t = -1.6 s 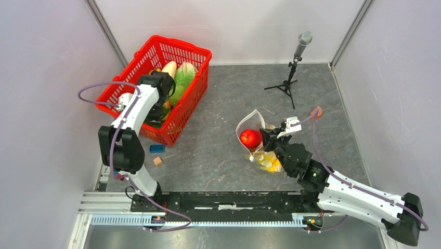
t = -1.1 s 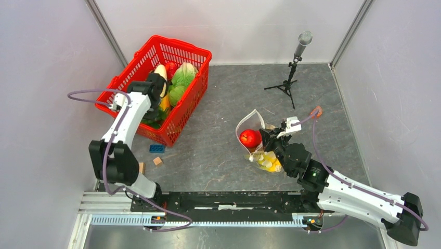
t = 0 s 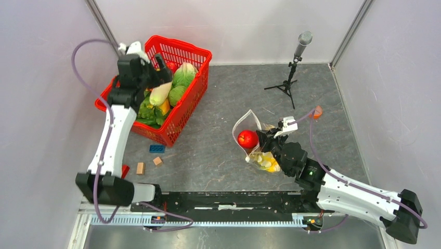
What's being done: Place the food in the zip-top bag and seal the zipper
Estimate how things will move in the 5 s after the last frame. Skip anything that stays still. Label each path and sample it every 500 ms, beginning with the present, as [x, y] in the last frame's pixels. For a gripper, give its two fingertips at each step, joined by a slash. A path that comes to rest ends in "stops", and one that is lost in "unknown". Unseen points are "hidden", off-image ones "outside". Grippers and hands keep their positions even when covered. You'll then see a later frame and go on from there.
orange carrot with green leaves: [158, 78] [157, 79] [157, 79] [157, 79] [157, 79] [156, 80] [154, 80] [151, 78] [149, 76] [151, 72] [169, 69]
robot's left gripper: [152, 78]/[170, 72] [177, 79]/[190, 77] [151, 58]/[166, 55] [148, 80]/[161, 75] [146, 85]/[158, 80] [149, 86]/[159, 83] [149, 88]/[158, 86] [147, 89]/[155, 87] [144, 87]/[152, 85] [146, 89]/[155, 87] [158, 72]/[165, 72]

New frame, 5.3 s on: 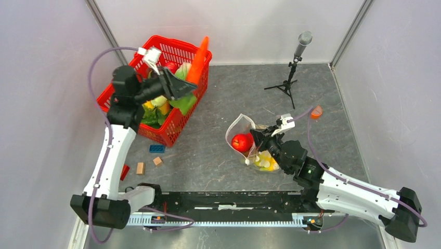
clear dotted zip-top bag: [253, 144] [253, 144] [253, 144] [253, 145] [254, 147] [257, 142] [245, 151] [239, 157] [240, 159] [240, 156] [244, 155]
orange carrot with green leaves: [194, 74] [202, 117] [214, 140] [231, 141] [241, 139] [251, 133] [244, 144] [239, 153] [238, 156] [246, 157] [249, 156]
red tomato: [240, 142] [240, 143] [240, 144] [239, 147] [237, 148] [241, 143] [229, 145] [222, 150] [221, 153] [224, 152] [226, 155]
robot's left gripper: [192, 84]/[196, 86] [204, 131]/[211, 132] [204, 158]/[212, 160] [221, 146]/[229, 147] [234, 145]/[241, 144] [247, 141]/[253, 138] [239, 137]/[249, 137] [224, 149]/[233, 151] [230, 158]/[231, 158] [239, 153]/[239, 153] [245, 162]/[245, 162]
robot's right gripper: [251, 129]/[251, 129] [252, 129]/[252, 129] [250, 130]/[250, 130] [245, 134]/[245, 134] [241, 135]/[241, 135] [243, 133]/[243, 133] [244, 133]/[244, 133] [245, 135]/[245, 135] [242, 138]/[242, 138] stops

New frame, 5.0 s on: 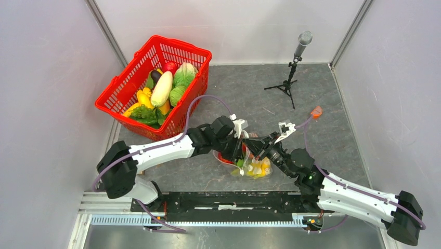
robot's left gripper: [245, 162]/[245, 162] [239, 156]/[246, 160] [244, 157]/[249, 160] [238, 169]/[241, 171] [230, 143]/[241, 150] [206, 130]/[224, 137] [197, 125]/[216, 132] [188, 120]/[208, 125] [178, 116]/[198, 118] [168, 110]/[189, 111] [143, 89]/[162, 82]

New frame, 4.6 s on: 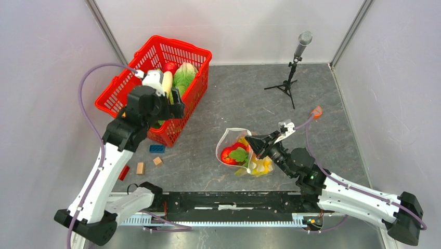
robot's left gripper: [162, 105]/[183, 105] [140, 88]/[157, 79] [147, 82]/[160, 72] [151, 81]/[161, 73] [155, 80]/[157, 78] [131, 61]/[139, 56] [148, 84]/[158, 77] [153, 82]/[160, 76] [150, 73]/[150, 73] [143, 73]/[150, 68] [154, 83]/[163, 76]

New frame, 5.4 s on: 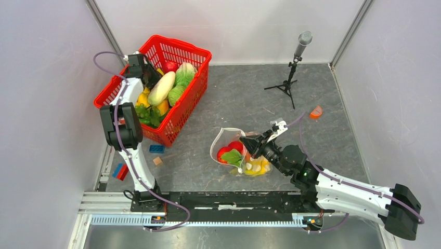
clear dotted zip-top bag: [240, 152] [240, 152] [241, 152] [241, 151] [242, 151] [242, 151] [242, 151] [244, 151] [245, 151] [243, 151] [234, 161]
orange carrot with green leaves: [243, 155] [244, 156] [244, 156] [245, 156] [245, 156] [245, 156] [245, 156] [243, 154] [243, 153] [239, 152] [233, 160]
purple eggplant: [156, 76] [151, 70] [143, 64] [152, 71] [195, 107] [213, 124] [230, 135] [241, 143] [245, 144] [248, 145] [239, 151]
red tomato: [225, 155] [227, 154] [227, 154] [227, 154] [227, 153] [227, 153] [227, 153] [231, 149] [231, 149] [229, 150] [219, 170]
robot's left gripper: [156, 82]/[161, 78] [145, 70]/[151, 66] [132, 64]/[139, 60] [136, 65]/[143, 63] [190, 105]/[195, 105] [201, 121]/[204, 120] [221, 133]/[225, 134] [234, 142]/[239, 142] [240, 150]/[247, 151] [217, 128]/[233, 135] [206, 131]/[219, 145]

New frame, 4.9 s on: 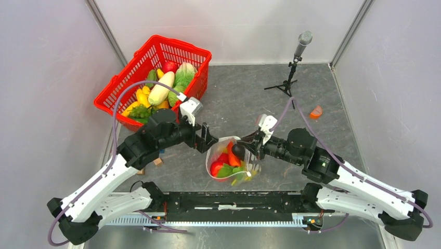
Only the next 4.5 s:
clear dotted zip-top bag: [234, 160] [236, 167] [235, 169] [231, 164] [222, 156] [218, 151] stops
orange carrot with green leaves: [232, 159] [235, 167] [235, 168] [234, 163] [222, 158] [217, 155] stops
purple eggplant: [239, 151] [239, 155] [239, 157] [240, 154] [234, 151] [230, 147] stops
red tomato: [218, 169] [224, 178] [224, 179] [221, 174] [209, 160] [204, 153] stops
robot's left gripper: [203, 127]/[218, 139] [211, 145]/[220, 161] [213, 157]/[217, 166] [212, 151]/[212, 151] [204, 134]/[204, 134] [202, 129]/[202, 129] stops
robot's right gripper: [237, 140]/[237, 140] [237, 147]/[237, 147] [238, 150]/[238, 150] [240, 147]/[240, 146] [245, 146]/[252, 134] [229, 186]/[232, 171] [219, 179]/[224, 168] [216, 176]/[223, 165] [214, 175]/[220, 166] [216, 171]/[220, 164]

